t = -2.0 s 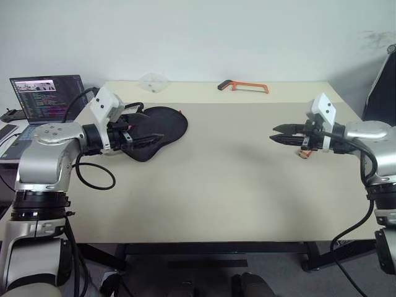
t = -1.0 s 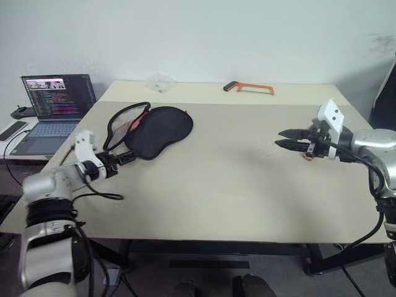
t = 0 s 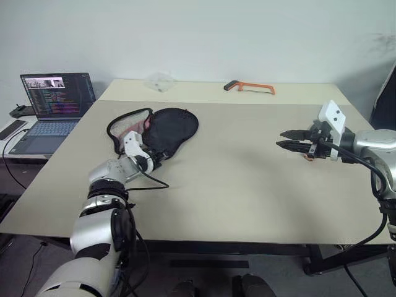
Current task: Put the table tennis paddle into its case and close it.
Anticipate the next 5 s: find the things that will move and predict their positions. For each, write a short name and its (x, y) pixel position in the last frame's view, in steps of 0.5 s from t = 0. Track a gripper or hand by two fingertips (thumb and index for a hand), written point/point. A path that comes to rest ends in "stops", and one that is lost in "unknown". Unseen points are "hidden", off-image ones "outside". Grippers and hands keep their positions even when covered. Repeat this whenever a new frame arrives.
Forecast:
black and red paddle case: (155, 131) (199, 134) (217, 134) (217, 132) (217, 131) (215, 134) (213, 133) (209, 133) stops
table tennis paddle: (329, 139) (329, 139) (331, 140) (329, 139) (326, 138) (325, 136) (323, 135) (320, 134) stops
white and blue plush keychain: (123, 129) (163, 126) (181, 128) (181, 128) (182, 128) (182, 127) (180, 127) (177, 127) stops
left gripper: (166, 151)/(167, 155) (212, 156)/(213, 160) (239, 155)/(240, 159) (235, 155)/(238, 159) (228, 153)/(234, 159) (205, 154)/(214, 163) (174, 145)/(185, 161) (153, 138)/(166, 159) (150, 137)/(164, 157) stops
right gripper: (280, 134)/(276, 143) (285, 132)/(281, 141) (287, 133)/(283, 142) (287, 134)/(282, 142) (285, 136)/(281, 144) (279, 138)/(274, 146) (257, 143)/(254, 150) (234, 146)/(231, 152) (228, 145)/(228, 150) (219, 150)/(222, 154) (220, 152)/(223, 156)

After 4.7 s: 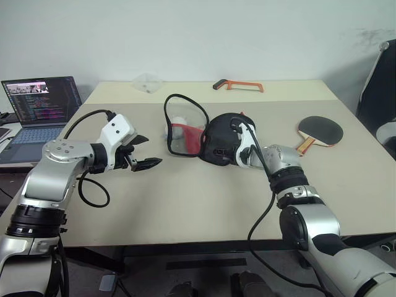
black and red paddle case: (209, 133) (210, 134) (212, 134) (222, 138) (227, 141) stops
table tennis paddle: (319, 134) (319, 134) (320, 134) (317, 133) (315, 132) (316, 132) (316, 132) (313, 131) (310, 130) (309, 134) (304, 144)
white and blue plush keychain: (176, 127) (177, 127) (178, 127) (182, 130) (184, 130) stops
right gripper: (215, 151)/(218, 155) (223, 152)/(226, 156) (231, 153)/(233, 157) (248, 144)/(250, 150) (255, 133)/(258, 144) (277, 124)/(276, 138) (305, 128)/(295, 136) (300, 138)/(291, 143) (301, 140)/(293, 145) (304, 148)/(296, 152) (306, 163)/(296, 167)
human hand: outside outside outside outside outside outside outside (6, 155)/(14, 152) (12, 167)/(28, 157) outside outside

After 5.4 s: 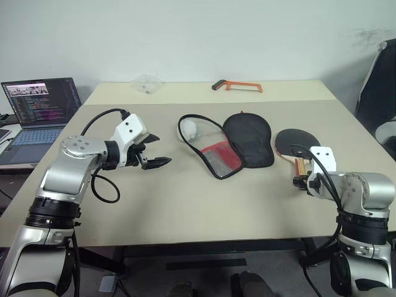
table tennis paddle: (298, 149) (297, 149) (296, 148) (295, 148) (276, 134) (253, 121) (245, 126) (246, 131) (247, 132) (251, 134) (257, 135)
left gripper: (160, 139)/(172, 159) (161, 138)/(173, 159) (162, 137)/(174, 158) (163, 136)/(175, 157) (162, 136)/(174, 157) (161, 137)/(174, 158) (159, 140)/(172, 161) (158, 141)/(171, 161) (158, 139)/(171, 159) (169, 148)/(181, 166) (191, 158)/(194, 163)
right gripper: (304, 175)/(295, 179) (302, 168)/(292, 173) (300, 162)/(291, 166) (298, 157)/(291, 160) (280, 144)/(273, 147) (260, 132)/(253, 135) (253, 137)/(246, 140) (255, 141)/(247, 144) (260, 132)/(245, 139) (260, 152)/(249, 170) (255, 146)/(246, 171)

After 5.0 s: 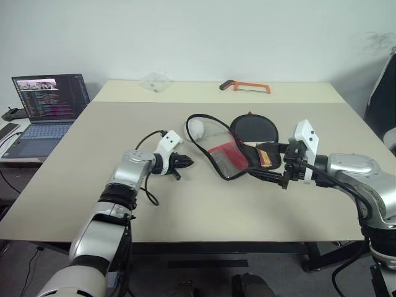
black and red paddle case: (236, 144) (246, 141) (257, 139) (257, 139) (255, 139) (250, 139) (248, 141) (245, 144) (236, 167) (231, 187) (231, 192)
table tennis paddle: (257, 135) (258, 135) (257, 135) (256, 135) (254, 135) (249, 134) (247, 137) (245, 139) (238, 160) (232, 178) (232, 182)
white and blue plush keychain: (194, 130) (196, 131) (195, 130) (196, 130) (193, 131) (190, 131) (190, 131) (190, 131) (192, 133) (195, 139) (196, 144)
left gripper: (191, 158)/(194, 163) (241, 147)/(244, 151) (248, 133)/(253, 141) (188, 124)/(200, 141) (175, 135)/(188, 155) stops
right gripper: (255, 146)/(246, 171) (266, 133)/(253, 156) (273, 120)/(263, 137) (270, 134)/(272, 138) (273, 149)/(275, 154) (259, 150)/(261, 157) (255, 157)/(257, 163) (251, 163)/(253, 169) (242, 196)/(242, 201) (239, 222)/(240, 227) (247, 225)/(246, 232)

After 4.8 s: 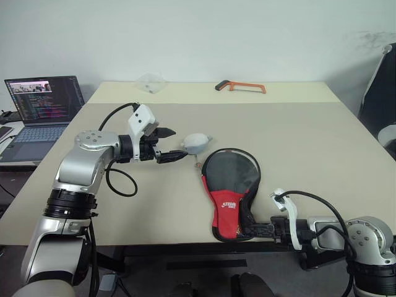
white and blue plush keychain: (196, 144) (197, 145) (197, 146) (199, 146) (198, 145) (197, 144) (202, 141) (219, 135) (233, 131) (242, 136) (236, 140)
white handheld controller: hidden hidden hidden hidden hidden hidden hidden hidden (19, 130) (29, 136) (29, 141)
left gripper: (176, 132)/(188, 153) (176, 132)/(188, 152) (176, 132)/(188, 152) (176, 125)/(191, 141) (186, 133)/(200, 144) (197, 146)/(204, 152) (205, 148)/(207, 150) (219, 145)/(221, 148) (231, 145)/(233, 147) (240, 150)/(242, 153) (238, 151)/(240, 153)
right gripper: (242, 228)/(243, 233) (254, 222)/(250, 230) (266, 216)/(257, 227) (248, 177)/(236, 189) (226, 163)/(215, 171) (220, 171)/(212, 177) (217, 173)/(210, 179) (213, 175)/(207, 182) (211, 177)/(206, 184) stops
human hand: outside outside outside outside outside outside outside outside (28, 146)/(29, 119) (37, 151)/(43, 127) (34, 156)/(49, 128)

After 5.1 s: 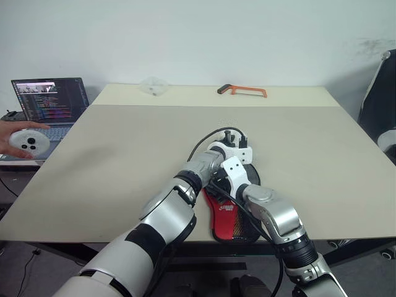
white and blue plush keychain: (235, 140) (239, 142) (245, 141) (248, 143) (243, 144) (228, 139) stops
white handheld controller: (29, 142) (25, 146) (33, 148) (43, 144) (38, 147) hidden hidden hidden hidden hidden (1, 126)
left gripper: (237, 150)/(239, 153) (238, 153)/(240, 156) (243, 154)/(244, 157) (246, 157)/(248, 159) (244, 154)/(246, 157) (233, 133)/(240, 148) (202, 102)/(218, 113) (190, 119)/(201, 138) (212, 153)/(223, 169) (229, 172)/(240, 186) (232, 175)/(243, 190)
right gripper: (213, 179)/(207, 186) (213, 179)/(207, 186) (213, 179)/(207, 186) (215, 179)/(209, 186) (215, 179)/(209, 186) (213, 179)/(207, 186) (217, 182)/(210, 189) (235, 164)/(222, 176) (256, 132)/(239, 138) (240, 132)/(229, 138) (232, 132)/(222, 137)
human hand: (33, 157)/(50, 127) (28, 160)/(49, 129) (35, 162)/(58, 132) (48, 159)/(70, 129) (41, 161)/(64, 130) (1, 148)/(7, 122) outside outside outside (6, 136)/(14, 156) (11, 131)/(20, 152)

